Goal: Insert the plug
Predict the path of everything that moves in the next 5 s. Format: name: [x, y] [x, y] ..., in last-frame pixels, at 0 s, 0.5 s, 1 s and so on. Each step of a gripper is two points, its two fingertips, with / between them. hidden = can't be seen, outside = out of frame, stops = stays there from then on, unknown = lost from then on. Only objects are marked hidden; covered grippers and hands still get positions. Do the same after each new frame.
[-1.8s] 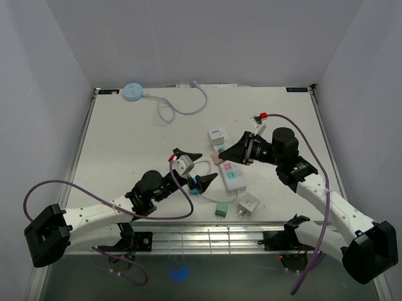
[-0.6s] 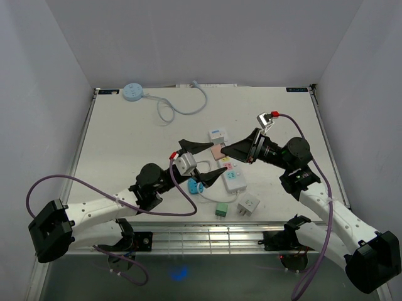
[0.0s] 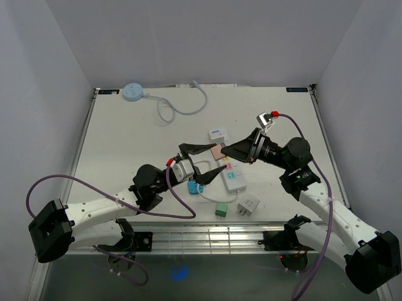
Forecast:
pink plug adapter: [218, 152] [218, 153] [218, 154] [215, 167] [218, 165] [220, 163] [217, 150] [217, 157] [215, 160] stops
robot's left gripper: [217, 145]/[227, 165] [217, 146]/[224, 160] [217, 149]/[223, 161] [213, 161]/[218, 172] [220, 160]/[224, 171] [220, 156]/[224, 167] [217, 147]/[221, 157] [217, 146]/[219, 156] [215, 151]/[216, 161] [214, 155]/[214, 166] [214, 155]/[214, 167]
robot's right gripper: [221, 149]/[221, 149] [221, 149]/[221, 150] [221, 151]/[221, 152] [220, 153]/[227, 155] [222, 156]/[234, 155] [225, 162]/[236, 160] [235, 156]/[248, 156] [234, 154]/[246, 154] [229, 159]/[240, 157] [224, 163]/[230, 161] [224, 163]/[226, 160]

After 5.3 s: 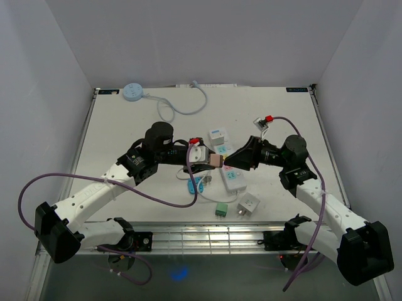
pink plug adapter: [216, 161] [218, 161] [218, 160] [219, 159] [217, 160] [217, 159] [217, 158] [218, 156] [217, 155] [211, 150] [201, 144]
robot's left gripper: [216, 155]/[215, 167] [218, 155]/[217, 168] [219, 155]/[218, 168] [219, 154]/[219, 167] [213, 144]/[216, 170] [208, 150]/[219, 158] [208, 153]/[217, 153] [214, 152]/[220, 152] [216, 153]/[219, 153] [208, 146]/[212, 144] [196, 141]/[202, 138]
robot's right gripper: [224, 161]/[225, 158] [221, 159]/[221, 158] [221, 160]/[220, 161] [221, 159]/[220, 159] [220, 159]/[219, 158] [220, 158]/[220, 156] [221, 155]/[221, 154] [222, 155]/[221, 153] [222, 155]/[221, 154] [222, 156]/[223, 152] [227, 157]/[238, 155]

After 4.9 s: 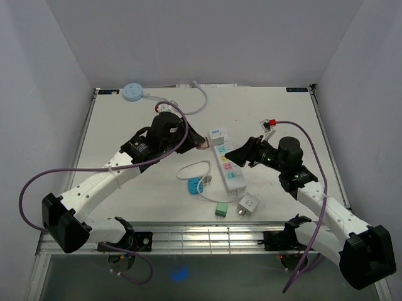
pink plug adapter: [203, 144] [195, 147] [195, 145] [193, 147] [203, 145] [211, 145] [214, 146] [215, 147] stops
white power strip: [227, 161] [227, 161] [227, 161] [219, 162] stops
robot's left gripper: [199, 142]/[204, 139] [189, 145]/[195, 142] [190, 144]/[196, 141] [186, 146]/[193, 143] [199, 142]/[205, 140] [209, 143]/[215, 143] [211, 141]/[217, 141] [213, 144]/[219, 144] stops
robot's right gripper: [225, 154]/[234, 152] [233, 162]/[246, 162] [233, 176]/[248, 177] [214, 185]/[227, 184] [220, 170]/[235, 168] [235, 162]/[248, 163] [239, 162]/[253, 163] stops

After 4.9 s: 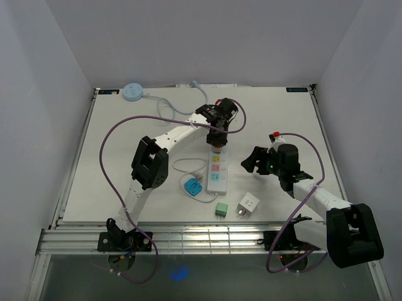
robot's left gripper: [215, 144]/[221, 145] [215, 145]/[221, 146] [215, 146]/[221, 146] [216, 147]/[222, 147] [216, 146]/[222, 147] [211, 148]/[224, 150] [196, 154]/[217, 157] [184, 171]/[205, 173] [185, 176]/[205, 178] [174, 169]/[193, 168] [173, 170]/[191, 169]
robot's right gripper: [242, 162]/[255, 163] [242, 162]/[255, 163] [242, 163]/[255, 164] [243, 164]/[256, 165] [243, 163]/[256, 164] [244, 164]/[256, 165] [244, 163]/[257, 165] [245, 164]/[259, 164] [225, 181]/[240, 177] [213, 208]/[230, 204] [212, 206]/[229, 208]

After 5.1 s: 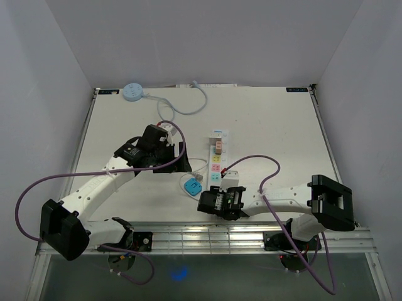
green plug adapter: hidden hidden hidden [214, 188] [207, 187] [203, 183] [203, 182] [203, 182] [204, 179] [206, 165] [207, 154]
robot's left gripper: [172, 170]/[191, 169] [171, 173]/[189, 172] [178, 177]/[194, 177] [190, 174]/[202, 174] [194, 177]/[206, 175] [198, 180]/[209, 178] [202, 181]/[209, 180] [204, 180]/[207, 179] [203, 178]/[207, 178] [204, 159]/[209, 158] [205, 149]/[210, 148]
robot's right gripper: [213, 207]/[229, 208] [216, 209]/[226, 210] [216, 201]/[226, 198] [211, 198]/[218, 189] [204, 194]/[210, 183] [202, 186]/[208, 176] [201, 186]/[206, 176] [201, 187]/[207, 176] [201, 188]/[213, 167] [213, 179]/[228, 162] [237, 158]/[258, 152]

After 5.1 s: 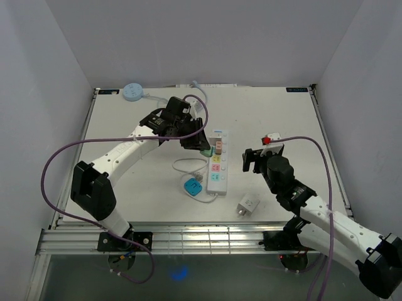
green plug adapter: [207, 151] [212, 153] [217, 158] [217, 158] [217, 157] [217, 157] [217, 158] [217, 158] [218, 158] hidden hidden
robot's left gripper: [204, 148]/[210, 147] [213, 146]/[219, 146] [213, 154]/[219, 154] [214, 155]/[220, 155] [214, 154]/[220, 154] [215, 154]/[221, 154] [215, 154]/[221, 154] [215, 154]/[221, 155] [215, 155]/[221, 155] [209, 155]/[224, 156] [201, 159]/[218, 162]
robot's right gripper: [244, 154]/[264, 150] [252, 159]/[271, 160] stops

